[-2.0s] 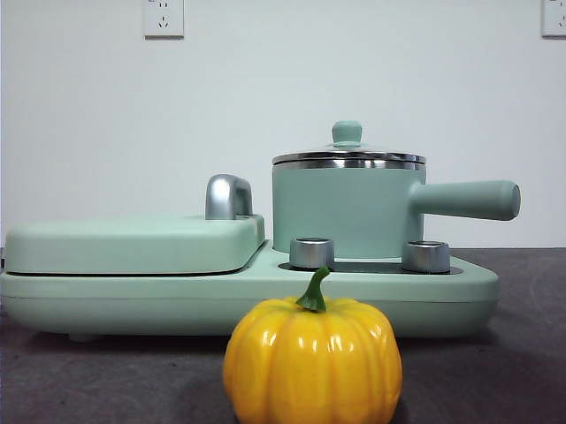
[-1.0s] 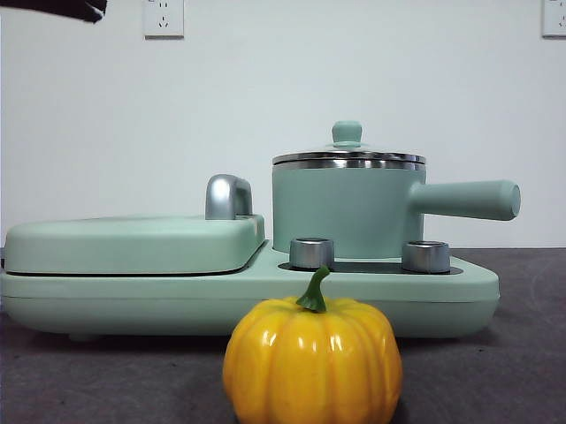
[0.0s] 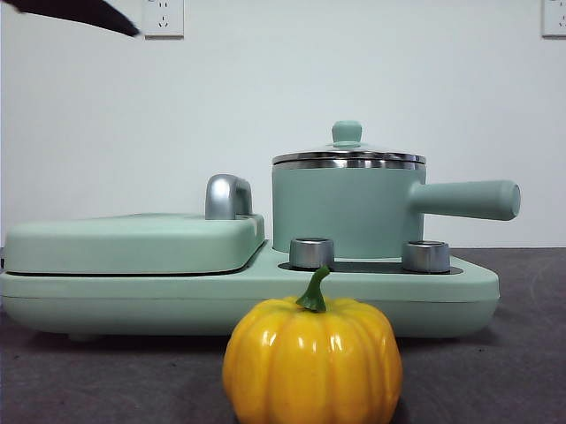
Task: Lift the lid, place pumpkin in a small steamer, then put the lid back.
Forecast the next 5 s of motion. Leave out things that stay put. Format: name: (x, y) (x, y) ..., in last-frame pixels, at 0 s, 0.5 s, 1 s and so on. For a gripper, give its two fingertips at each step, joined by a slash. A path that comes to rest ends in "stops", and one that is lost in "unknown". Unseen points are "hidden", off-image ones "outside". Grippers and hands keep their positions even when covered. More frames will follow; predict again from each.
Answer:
glass lid with green knob: (348, 152) (348, 152) (348, 152) (348, 152) (348, 152) (348, 152) (347, 95) (221, 88) (168, 86) (162, 86) (160, 87)
small orange pumpkin: (312, 360) (312, 360) (312, 360) (312, 360) (312, 360) (312, 360) (312, 360) (312, 360) (312, 360) (312, 360) (314, 275)
left gripper: (138, 34)/(168, 0) (217, 65)/(260, 19) (278, 85)/(327, 41) (311, 128)/(369, 106) (317, 148)/(363, 140) (333, 143)/(363, 139) (331, 83)/(358, 75) (209, 74)/(232, 71) (157, 74)/(181, 71) (151, 75)/(174, 72) (149, 75)/(173, 72)
right gripper: outside outside outside outside outside outside outside (416, 0)/(447, 40) (258, 184)/(369, 216) (239, 368)/(367, 338) (254, 319)/(365, 288)

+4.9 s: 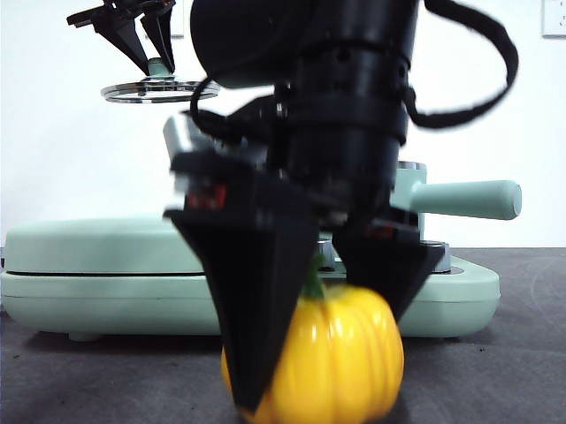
glass lid with green knob: (160, 87) (160, 87) (161, 87) (161, 87) (162, 87) (165, 86) (209, 83) (298, 72) (347, 74) (339, 111) (347, 137)
small orange pumpkin: (313, 352) (317, 91) (357, 161) hidden hidden hidden hidden hidden hidden hidden hidden
left gripper: (149, 75)/(172, 72) (149, 75)/(173, 72) (150, 75)/(174, 72) (150, 75)/(174, 72) (151, 75)/(175, 72) (154, 75)/(178, 72) (196, 70)/(221, 67) (281, 56)/(309, 51) (326, 56)/(359, 49) (319, 92)/(352, 87) (329, 122)/(361, 119)
right gripper: (248, 410)/(370, 358) (269, 100)/(354, 119) (317, 177)/(382, 173) (311, 217)/(382, 216) (304, 147)/(374, 155) (301, 107)/(370, 120) outside outside outside outside outside

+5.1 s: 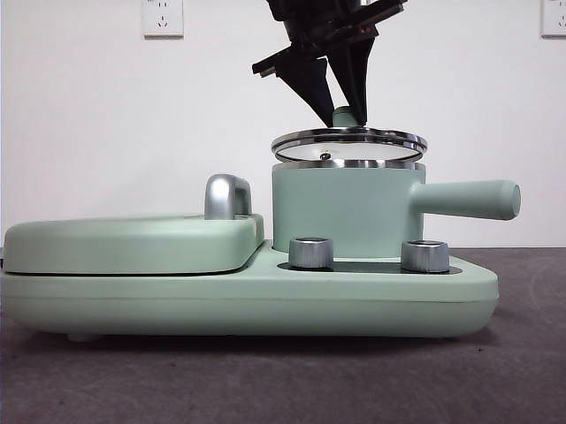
left gripper: (333, 127)/(364, 125) (340, 134)/(370, 132) (335, 139)/(365, 136) (334, 141)/(364, 138) (333, 141)/(363, 139) (314, 136)/(393, 117) outside outside outside outside outside

